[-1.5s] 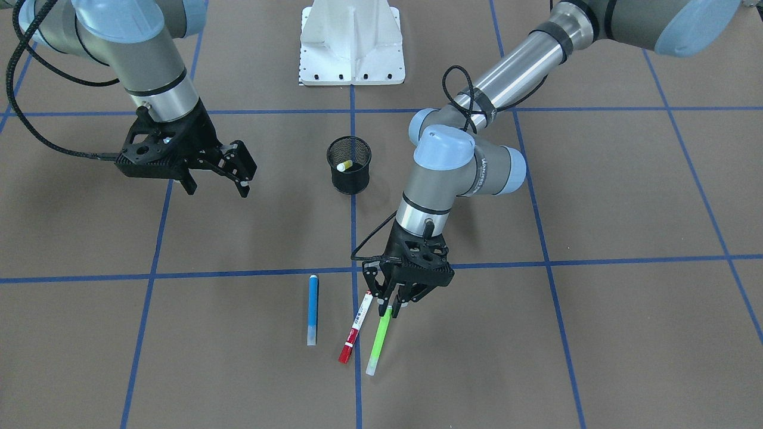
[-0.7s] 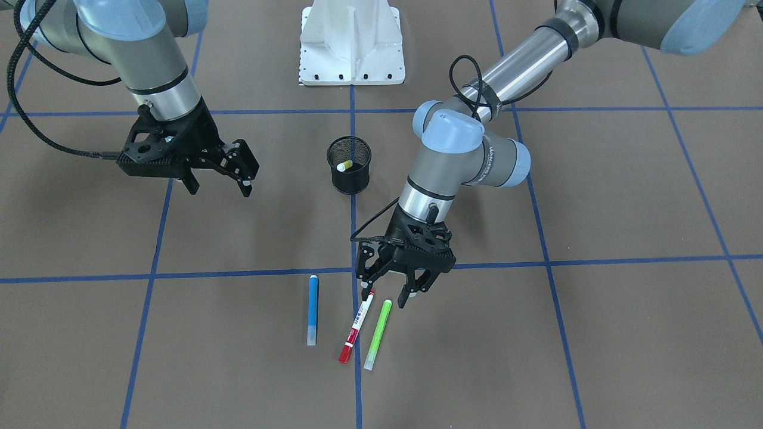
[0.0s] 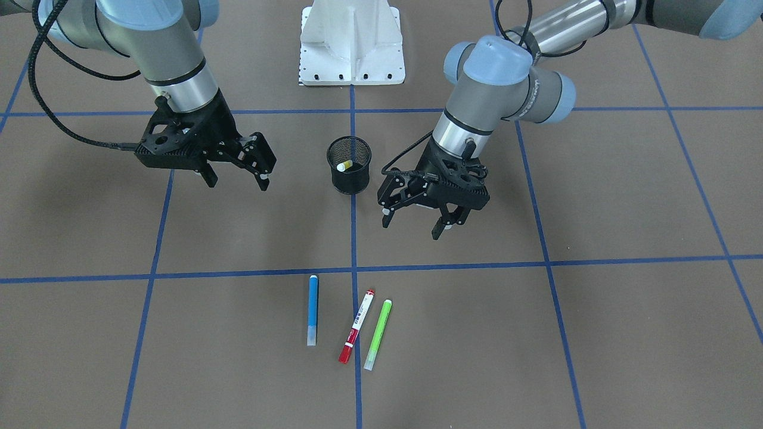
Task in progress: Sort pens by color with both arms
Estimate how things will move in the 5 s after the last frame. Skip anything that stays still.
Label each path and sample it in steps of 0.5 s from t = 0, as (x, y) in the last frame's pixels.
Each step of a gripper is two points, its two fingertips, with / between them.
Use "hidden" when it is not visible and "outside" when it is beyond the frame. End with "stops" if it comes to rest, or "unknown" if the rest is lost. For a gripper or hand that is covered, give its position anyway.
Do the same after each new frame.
robot's left gripper: (432, 239)/(386, 227) (446, 174)/(398, 165) (455, 161)/(408, 153) (463, 153)/(417, 145) stops
robot's right gripper: (264, 188)/(217, 185) (286, 183)/(240, 180) (327, 182)/(282, 178) (346, 177)/(305, 174) (354, 169)/(323, 167) (352, 171)/(328, 170) (348, 172)/(329, 171) (345, 172)/(333, 171) stops

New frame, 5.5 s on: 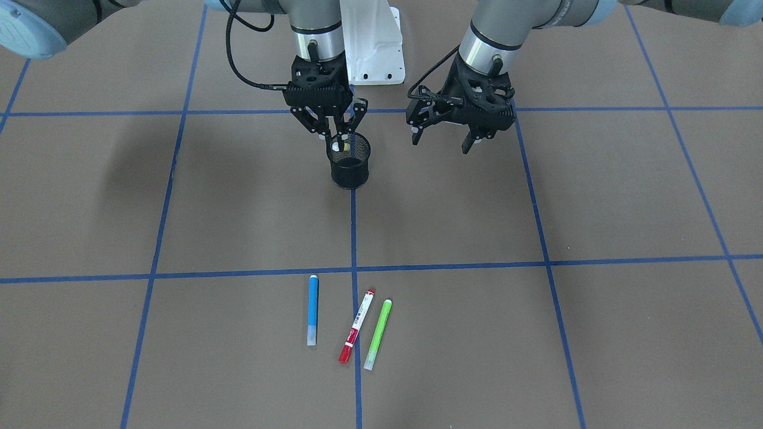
yellow marker: (345, 147) (334, 157) (324, 168) (324, 203) (333, 260) (339, 305) (358, 312) (377, 316) (395, 314) (399, 312) (404, 309)
robot's left gripper: (462, 151)/(416, 143) (462, 151)/(416, 142) (462, 150)/(416, 141) (465, 148)/(419, 139) (472, 144)/(427, 135) (472, 144)/(427, 135) (473, 143)/(427, 134) (506, 144)/(460, 133) (553, 145)/(506, 133) stops
robot's right gripper: (341, 150)/(332, 150) (331, 139)/(321, 140) (310, 157)/(300, 156) (320, 207)/(310, 205) (320, 270)/(311, 267) (329, 309)/(319, 306) (360, 320)/(350, 317) (372, 321)/(361, 318) (398, 320)/(387, 316) (415, 303)/(405, 301) (414, 305)/(404, 303)

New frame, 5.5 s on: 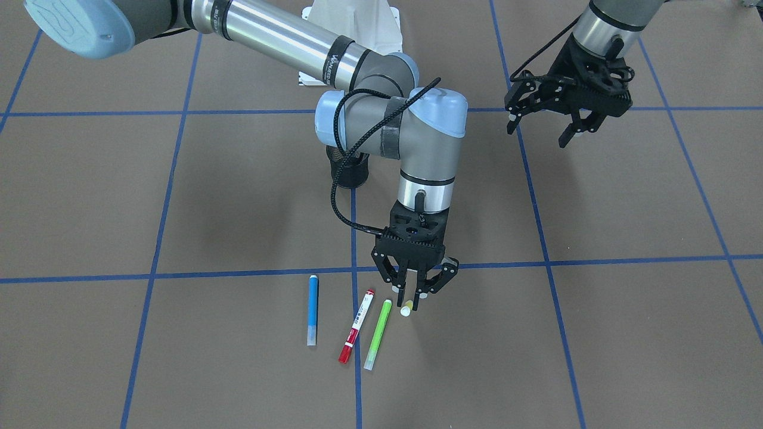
yellow marker: (408, 306) (402, 330) (398, 346) stops
robot's left gripper: (558, 145)/(511, 132) (559, 145)/(511, 133) (558, 146)/(511, 135) (580, 151)/(531, 142) (676, 159)/(619, 150) outside/(734, 163) outside outside outside stops
robot's right gripper: (414, 308)/(402, 305) (420, 310)/(396, 305) (434, 309)/(386, 299) (365, 304)/(310, 299) (241, 289)/(181, 295) (92, 269)/(26, 286) outside outside outside stops

